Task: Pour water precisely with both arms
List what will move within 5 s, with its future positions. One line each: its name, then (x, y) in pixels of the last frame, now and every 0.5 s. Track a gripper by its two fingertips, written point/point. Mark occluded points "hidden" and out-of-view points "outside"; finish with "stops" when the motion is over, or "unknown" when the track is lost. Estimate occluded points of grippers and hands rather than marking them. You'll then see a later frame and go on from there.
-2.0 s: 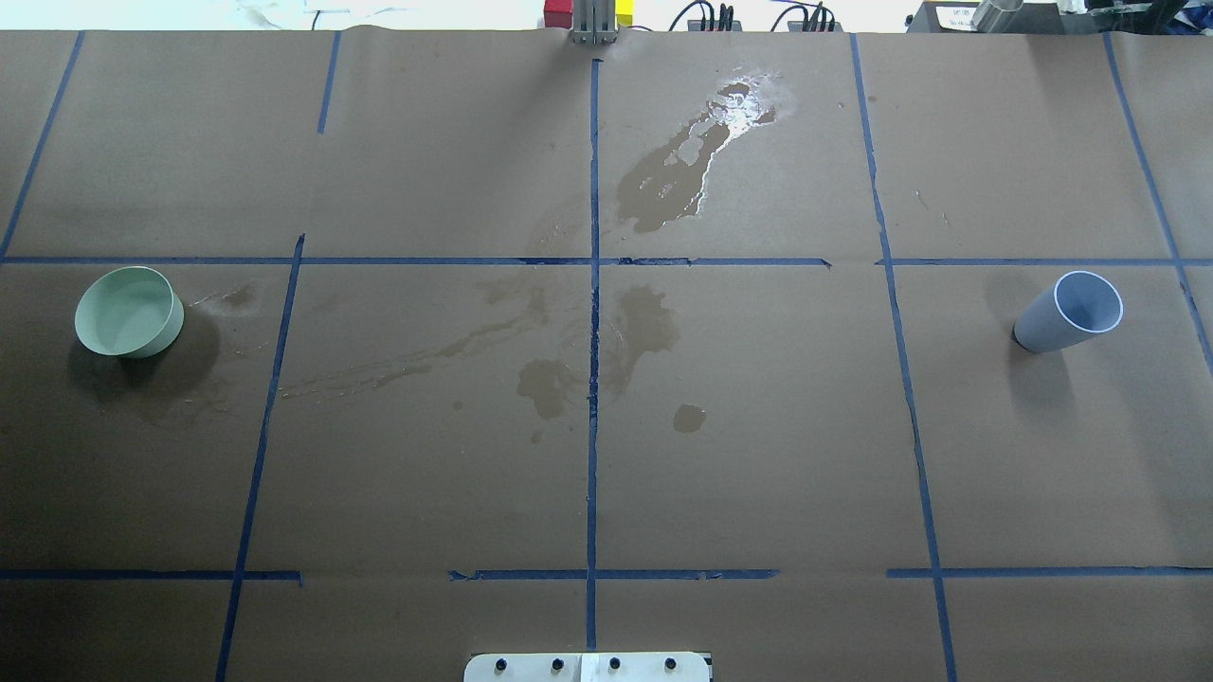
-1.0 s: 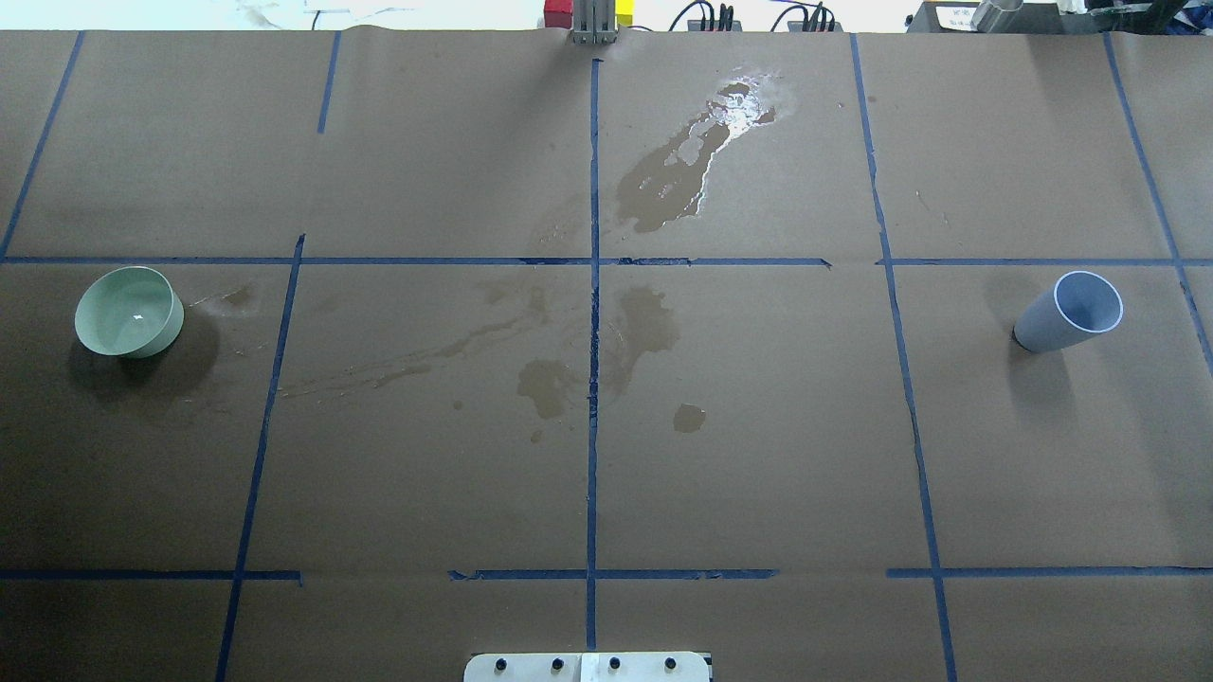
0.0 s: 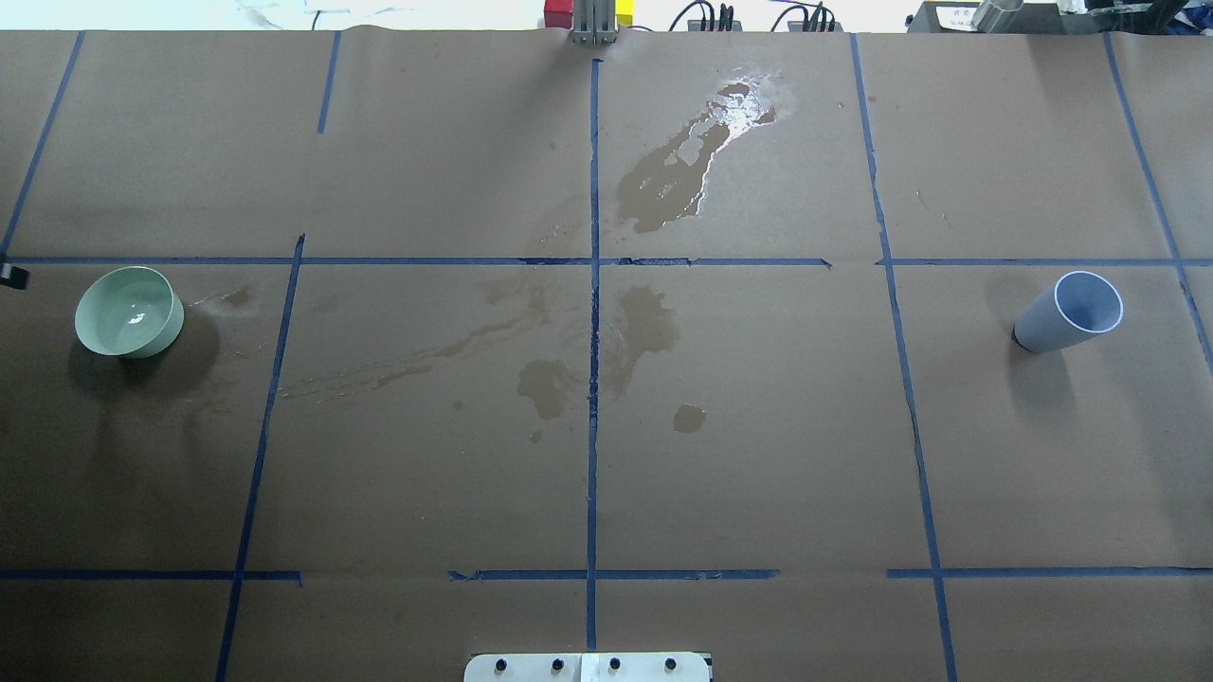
mint green bowl: (129, 313) (129, 313) (129, 313) (129, 313) (136, 322) (167, 301) (272, 251) (415, 267) (542, 306) (581, 323) (591, 332)
robot's left gripper: outside/(14, 278) (13, 301)/(79, 299) (36, 319)/(101, 317) (71, 335)/(125, 335) (106, 334)/(113, 334) (135, 309)/(138, 309) (245, 254)/(248, 254) (420, 297)/(422, 297) (499, 327)/(502, 326) (543, 340)/(546, 339) (549, 345)/(554, 344)

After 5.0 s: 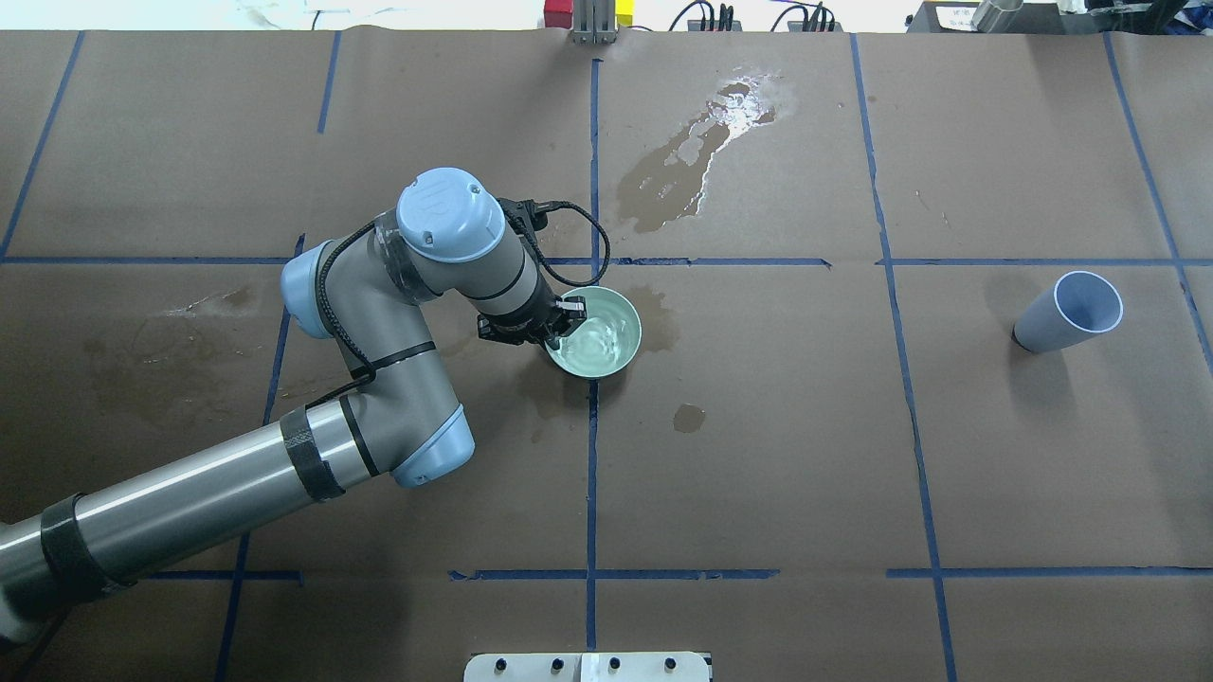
robot's left gripper: (549, 345)/(554, 344) (524, 334)/(568, 327) (425, 297)/(493, 286) (360, 277)/(428, 271) stops
robot's right gripper: outside outside outside outside (1122, 304)/(1195, 302) (1092, 340)/(1163, 335) (1065, 346)/(1135, 342) (1042, 349)/(1112, 344) (1024, 341)/(1092, 336) (1022, 337)/(1091, 332) (1031, 324)/(1100, 319)

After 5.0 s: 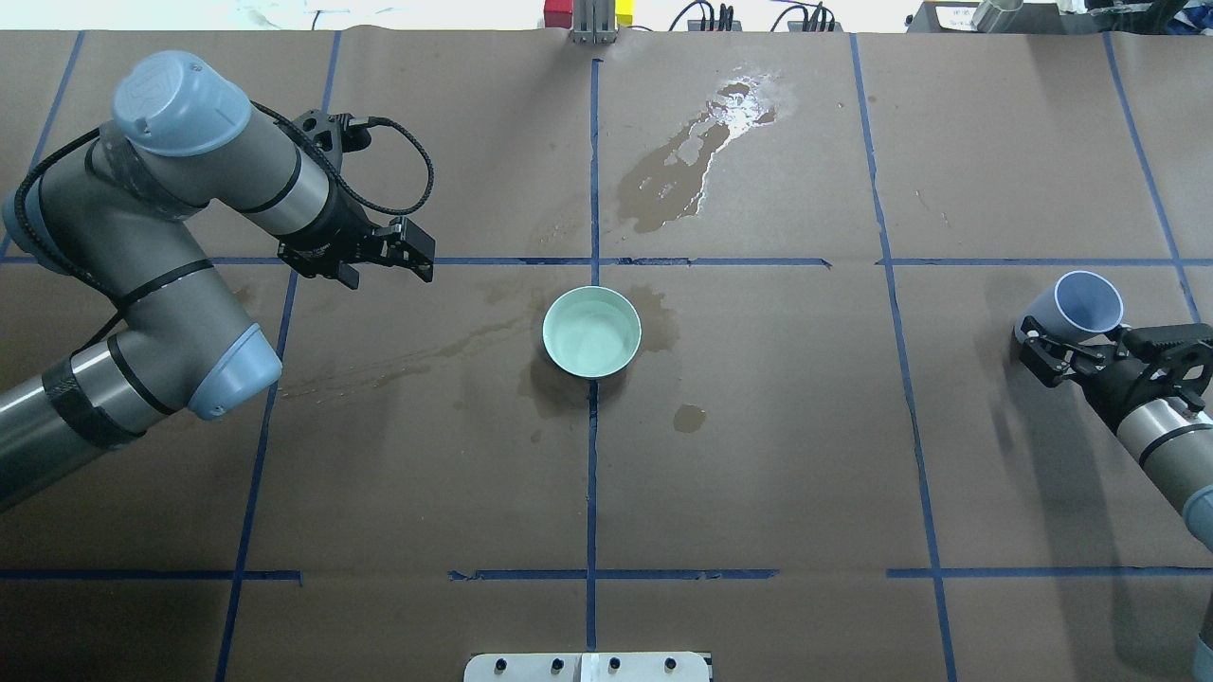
tall blue cup: (1069, 311) (1073, 305) (1061, 296) (1066, 278) (1018, 251) (888, 216) (797, 221) (694, 248) (686, 264) stops
robot's right gripper: (1031, 324)/(1100, 319) (1022, 308)/(1091, 304) (1019, 300)/(1076, 297) (1026, 284)/(1084, 278) (960, 247)/(1021, 233) (841, 227)/(900, 211) (739, 237)/(799, 219) (683, 258)/(739, 236) (677, 274)/(724, 246) (690, 273)/(723, 240) (699, 271)/(718, 235)

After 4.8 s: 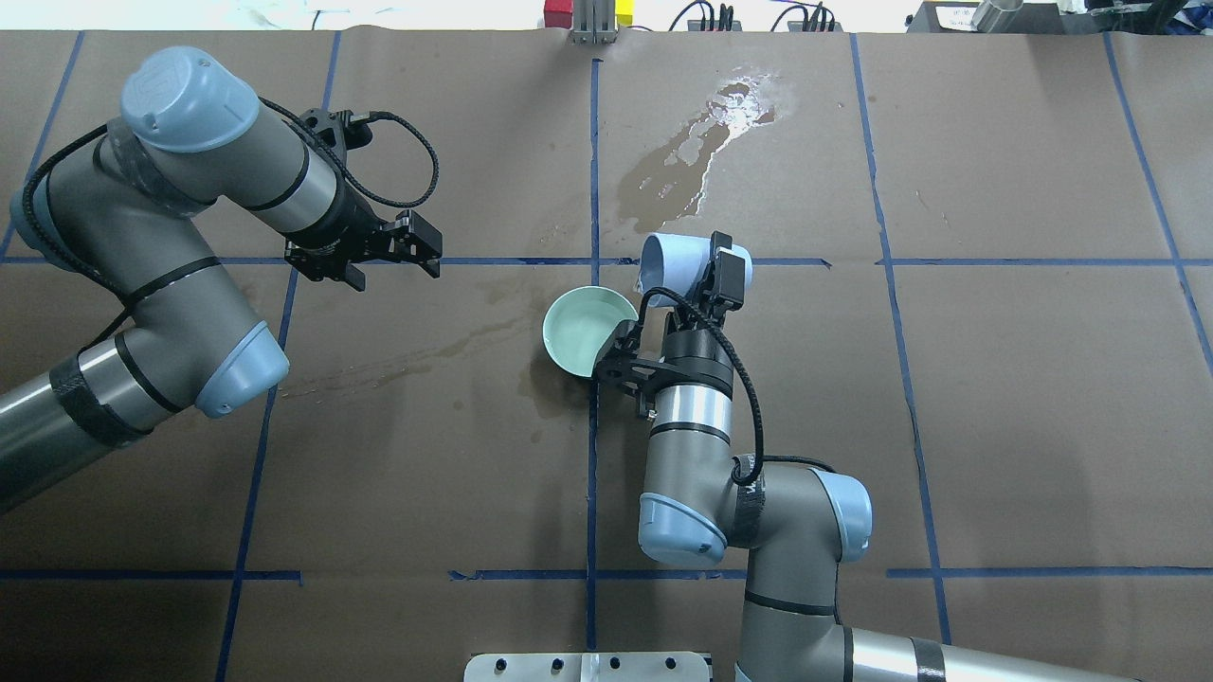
tall blue cup: (694, 269) (691, 269) (689, 269) (687, 268) (683, 264) (679, 260) (674, 260) (666, 265) (686, 263) (796, 250) (938, 269)
robot's right gripper: (698, 272)/(720, 236) (697, 271)/(713, 233) (698, 272)/(710, 233) (698, 271)/(708, 233) (697, 271)/(706, 232) (688, 267)/(699, 227) (668, 269)/(703, 230) (645, 280)/(705, 258) (651, 273)/(713, 271) (766, 259)/(828, 258) (908, 272)/(968, 269)

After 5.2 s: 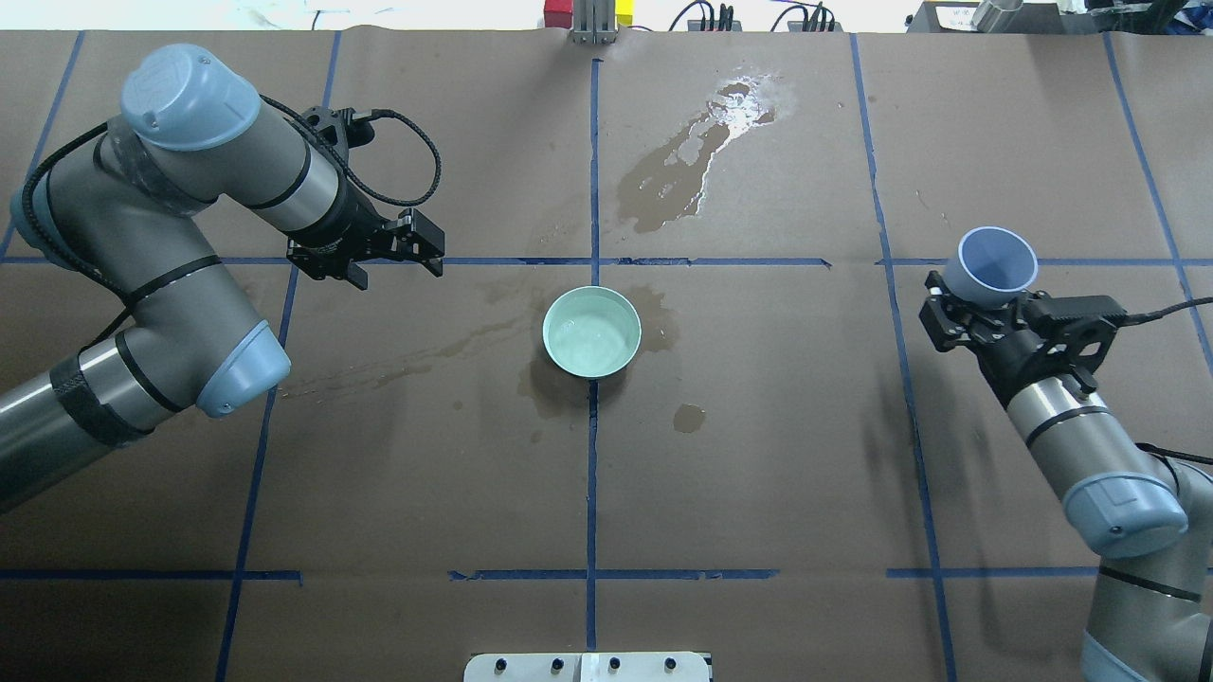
tall blue cup: (986, 275) (1041, 294) (1046, 307) (1045, 310) (1054, 313) (1056, 322) stops
robot's right gripper: (936, 278)/(994, 275) (994, 294)/(1051, 290) (1008, 302)/(1070, 297) (1003, 303)/(1072, 298) (1022, 311)/(1089, 306) (1015, 329)/(1080, 323) (1004, 361)/(1066, 351) (1040, 395)/(1100, 382) (1122, 407)/(1180, 392) (1153, 402)/(1208, 386) (1208, 353)/outside

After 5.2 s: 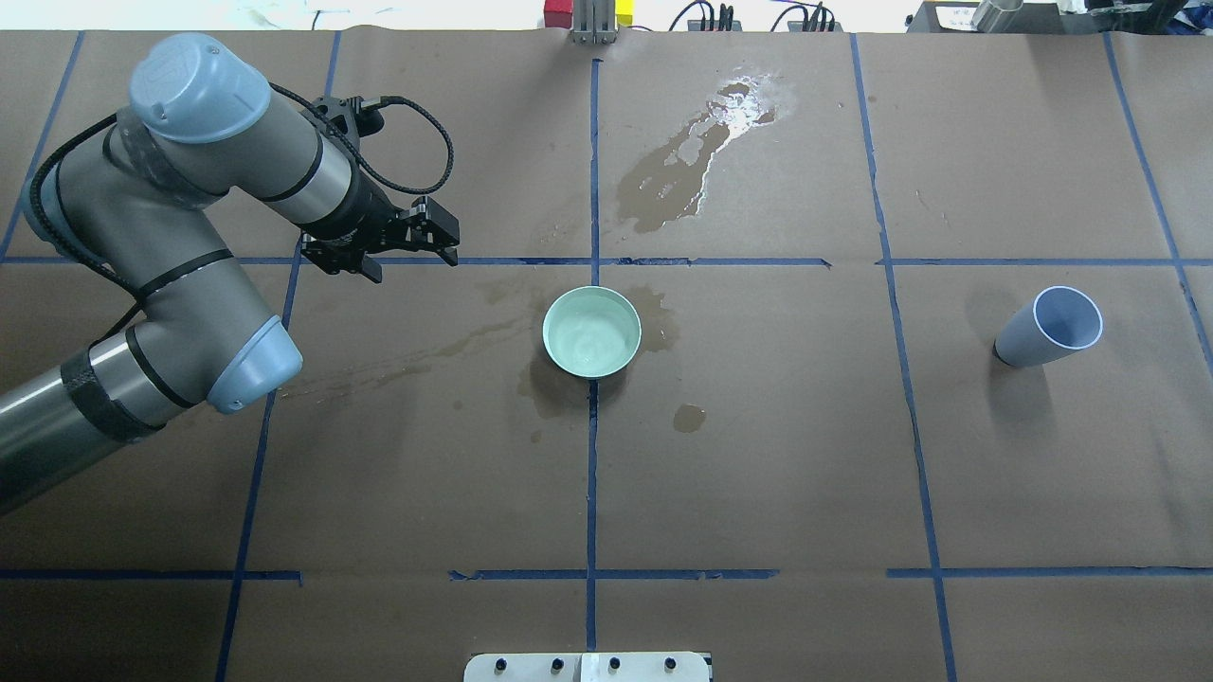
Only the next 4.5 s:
mint green bowl: (591, 332) (591, 332) (591, 332) (591, 332) (591, 332) (591, 332) (591, 332) (578, 323) (538, 298) (498, 273)
robot's left gripper: (383, 276)/(452, 261) (388, 277)/(456, 261) (394, 282)/(463, 267) (432, 297)/(500, 279) (503, 337)/(570, 316) (521, 356)/(582, 336) (545, 352)/(556, 348) (551, 351)/(553, 350) (545, 337)/(547, 336) (477, 297)/(479, 296)

